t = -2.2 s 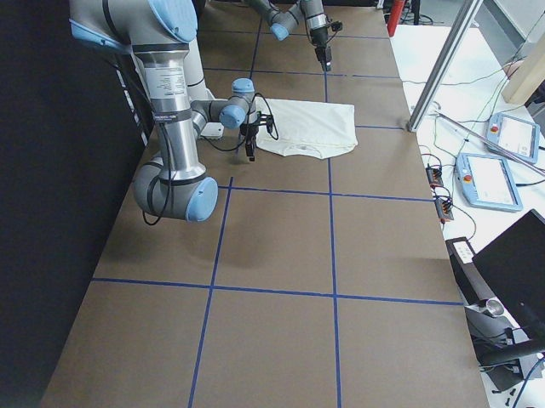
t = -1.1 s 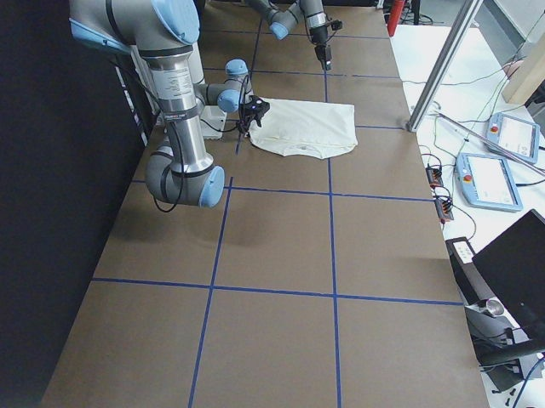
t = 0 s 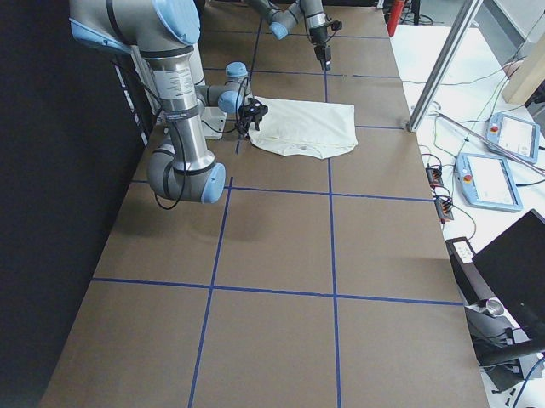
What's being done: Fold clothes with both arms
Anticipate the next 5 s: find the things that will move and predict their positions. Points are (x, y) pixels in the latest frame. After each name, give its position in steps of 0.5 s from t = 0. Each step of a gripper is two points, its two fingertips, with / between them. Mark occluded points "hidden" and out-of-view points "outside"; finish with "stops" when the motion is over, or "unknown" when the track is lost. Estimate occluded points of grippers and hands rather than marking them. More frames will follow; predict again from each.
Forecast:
robot's left gripper: (325, 71)/(328, 72) (325, 71)/(328, 72) (325, 71)/(328, 72) (325, 71)/(328, 72) (324, 70)/(328, 71) (311, 68)/(316, 68) (295, 76)/(300, 76) stops
robot's right gripper: (258, 131)/(249, 138) (256, 133)/(249, 139) (256, 134)/(250, 139) (253, 136)/(253, 136) (252, 135)/(252, 135) (248, 136)/(248, 137) (248, 137)/(247, 138) (251, 137)/(243, 143) (252, 139)/(243, 145) (250, 140)/(244, 145) (247, 141)/(247, 142)

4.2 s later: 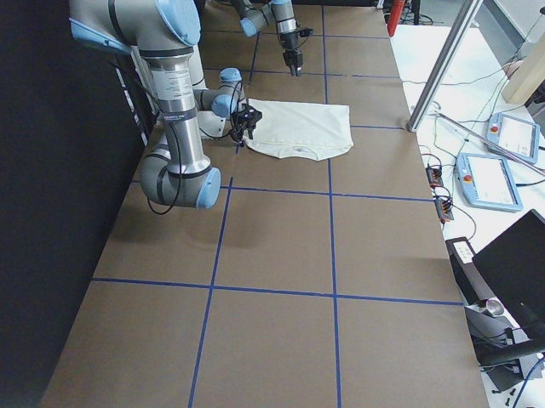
robot's left gripper: (294, 77)/(299, 77) (294, 76)/(299, 77) (291, 77)/(296, 78) (270, 90)/(275, 92) (251, 98)/(255, 101) (246, 101)/(249, 104) (246, 97)/(247, 97) (239, 75)/(239, 75) (276, 76)/(277, 76) (293, 82)/(293, 82) (305, 90)/(305, 90)
robot's right gripper: (251, 139)/(243, 146) (248, 142)/(246, 144) (247, 139)/(247, 140) (247, 138)/(247, 138) (247, 137)/(247, 138) (248, 137)/(247, 138) (246, 134)/(246, 134) (240, 122)/(240, 122) (271, 120)/(271, 121) (291, 123)/(290, 123) (302, 132)/(302, 132)

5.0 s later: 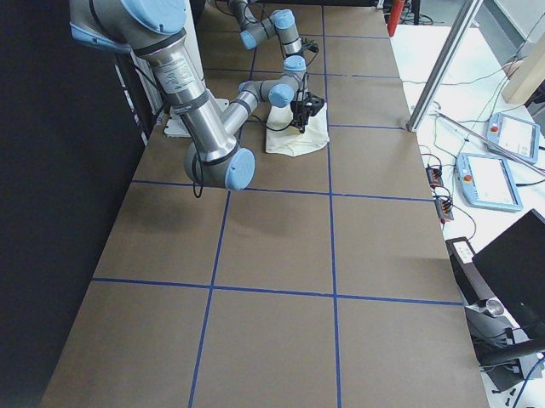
robot's left gripper: (305, 90)/(305, 90) (313, 92)/(313, 92) (317, 93)/(317, 93) (321, 93)/(322, 93) (313, 86)/(314, 86) (308, 93)/(308, 93) (296, 101)/(296, 101) (284, 101)/(285, 102) (275, 97)/(275, 97) (281, 92)/(281, 92) (288, 101)/(288, 101)
robot's right gripper: (302, 132)/(302, 133) (308, 134)/(307, 135) (311, 137)/(311, 138) (314, 139)/(313, 140) stops

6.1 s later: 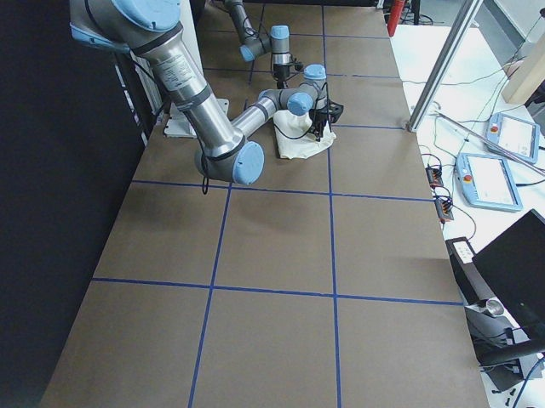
robot's left gripper: (283, 105)/(283, 105) (283, 105)/(283, 105) (282, 105)/(282, 105) (282, 105)/(282, 105) (282, 104)/(282, 104) (286, 99)/(286, 99) (302, 68)/(302, 68) (313, 29)/(313, 29) outside outside outside/(306, 1)
robot's right gripper: (321, 138)/(319, 141) (330, 117)/(322, 131) (305, 125)/(301, 133) (305, 136)/(305, 136) (326, 137)/(326, 137) (347, 143)/(347, 143) (353, 172)/(353, 172) (346, 218)/(346, 218) (324, 234)/(324, 234) (316, 230)/(318, 246) (315, 224)/(319, 249)

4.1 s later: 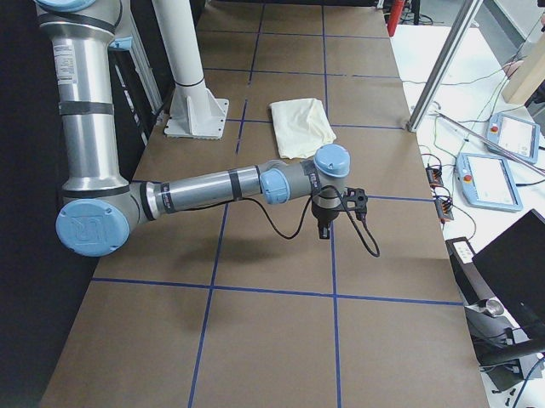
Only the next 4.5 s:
robot's left gripper: outside outside stops
robot's right gripper: (322, 234)/(322, 235) (316, 229)/(318, 246) (316, 224)/(319, 249) (316, 223)/(319, 249) (317, 225)/(319, 251) (319, 227)/(321, 253) (315, 238)/(317, 265) (300, 251)/(302, 280) (294, 252)/(295, 280) (293, 253)/(295, 281)

